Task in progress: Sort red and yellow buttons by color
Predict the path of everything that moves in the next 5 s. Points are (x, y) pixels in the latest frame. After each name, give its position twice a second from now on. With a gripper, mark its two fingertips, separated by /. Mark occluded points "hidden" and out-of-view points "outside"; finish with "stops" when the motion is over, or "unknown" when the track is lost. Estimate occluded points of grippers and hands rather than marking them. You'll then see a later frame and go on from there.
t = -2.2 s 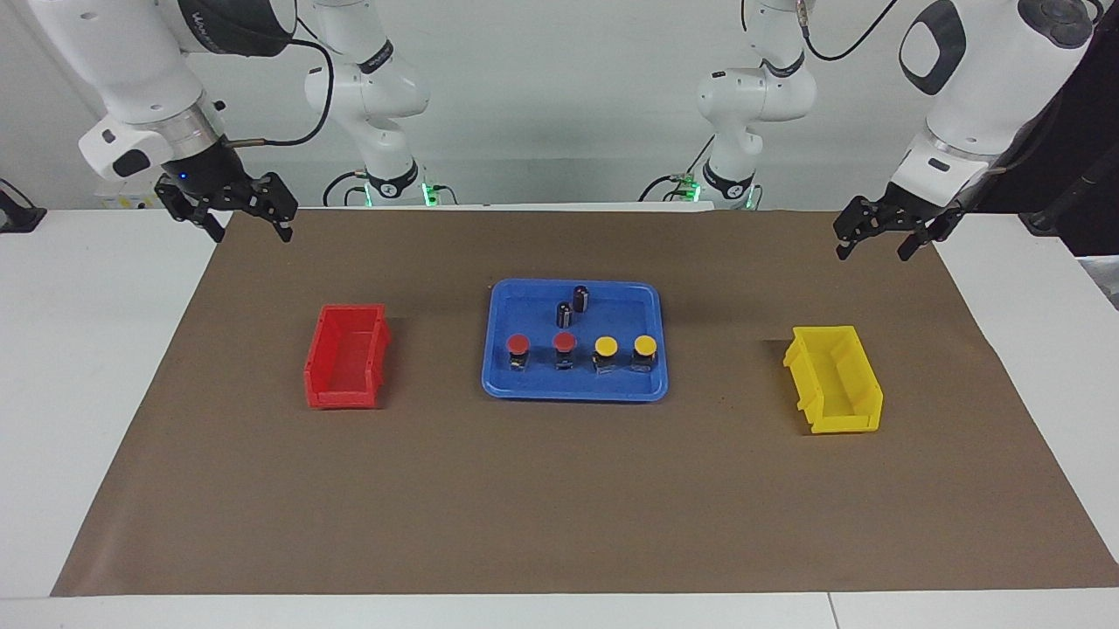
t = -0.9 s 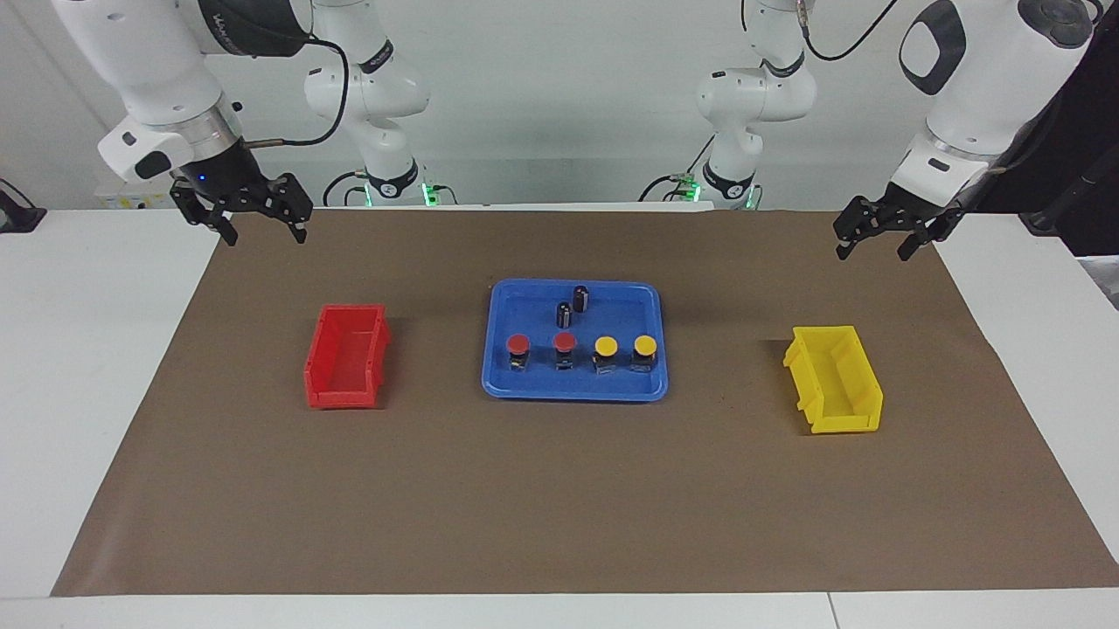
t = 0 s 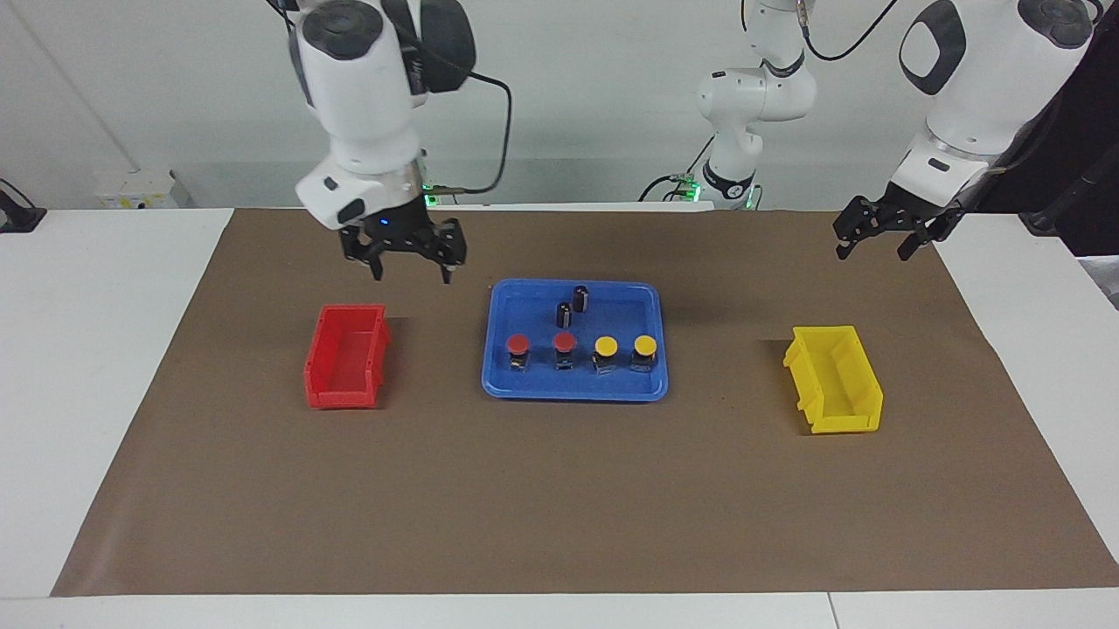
red button: (518, 351) (518, 351) (518, 351) (518, 351) (515, 350) (454, 332) (338, 311) (341, 328) (353, 332) stops
yellow button: (643, 353) (643, 353) (643, 353) (643, 353) (643, 353) (643, 353) (643, 353) (643, 353) (643, 353) (643, 353) (699, 342)
robot's left gripper: (848, 253)/(906, 253) (848, 253)/(905, 252) (846, 252)/(903, 252) (829, 257)/(886, 256) (814, 263)/(871, 263) (728, 290)/(783, 287) (644, 346)/(692, 343) (624, 357)/(665, 354) (626, 353)/(667, 350) (629, 351)/(666, 346) (645, 349)/(665, 345)
robot's right gripper: (382, 276)/(445, 280) (497, 353)/(550, 358) (500, 356)/(549, 361) (501, 352)/(543, 356) (507, 352)/(530, 354) (458, 331)/(482, 333) (307, 309)/(333, 309) (331, 330)/(354, 329) (343, 335)/(364, 334) (339, 335)/(363, 334) (324, 327)/(357, 324)

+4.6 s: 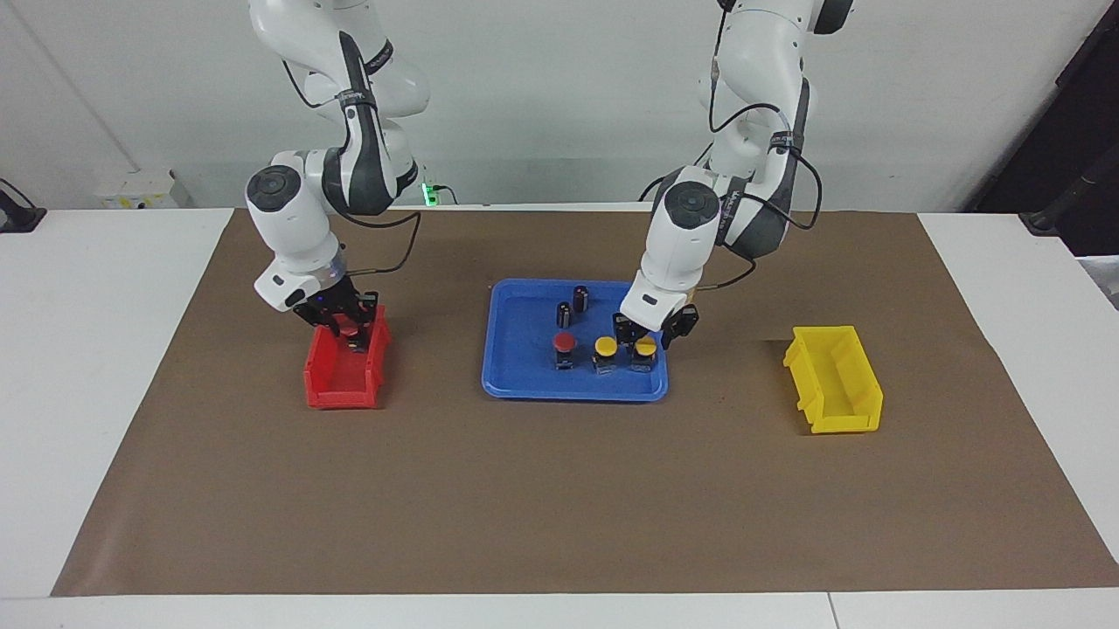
red button: (563, 351) (563, 351) (563, 351) (563, 351) (563, 351) (563, 351) (497, 348) (374, 349) (339, 358) stops
yellow button: (643, 353) (706, 341) (775, 333) (858, 357) (839, 361) stops
yellow button: (605, 353) (605, 353) (605, 353) (605, 353) (605, 353) (605, 353) (605, 353) (605, 353) (605, 353) (606, 353) (685, 332)
robot's left gripper: (630, 351)/(665, 347) (650, 345)/(671, 341) (780, 330)/(803, 325) (861, 356)/(883, 351) (835, 357)/(856, 354) (825, 358)/(857, 353) (837, 336)/(880, 331) (663, 323)/(716, 319) (587, 344)/(634, 339) (591, 354)/(619, 351) (666, 330)/(689, 326)
robot's right gripper: (339, 335)/(364, 333) (320, 325)/(355, 323) (396, 322)/(444, 318) (532, 334)/(579, 332) (552, 352)/(592, 350) (553, 353)/(579, 352) (520, 354)/(540, 355) (361, 345)/(383, 345) (326, 357)/(347, 356) (333, 360)/(352, 360) (331, 368)/(356, 367)

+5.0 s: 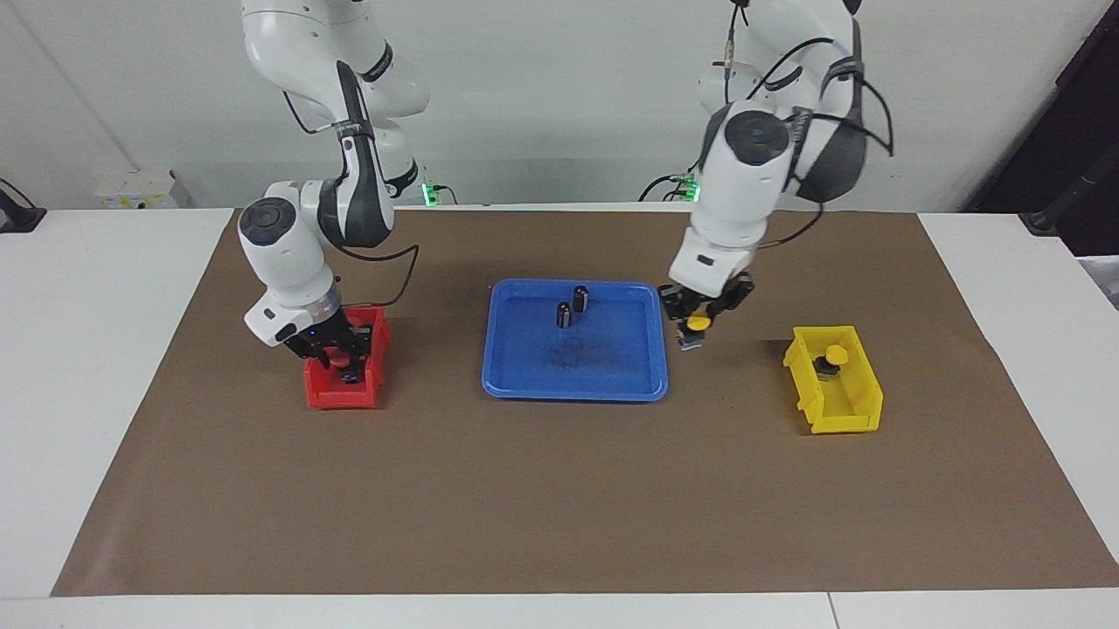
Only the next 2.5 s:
yellow button: (694, 330) (778, 360) (856, 389) (850, 399) stops
robot's left gripper: (681, 328)/(704, 324) (856, 354)/(880, 352) (852, 382)/(875, 382) (842, 395)/(865, 395) (835, 392)/(875, 392) (846, 326)/(905, 330)
robot's right gripper: (330, 368)/(357, 367) (309, 358)/(350, 355) (263, 290)/(324, 288) (197, 231)/(262, 234) stops

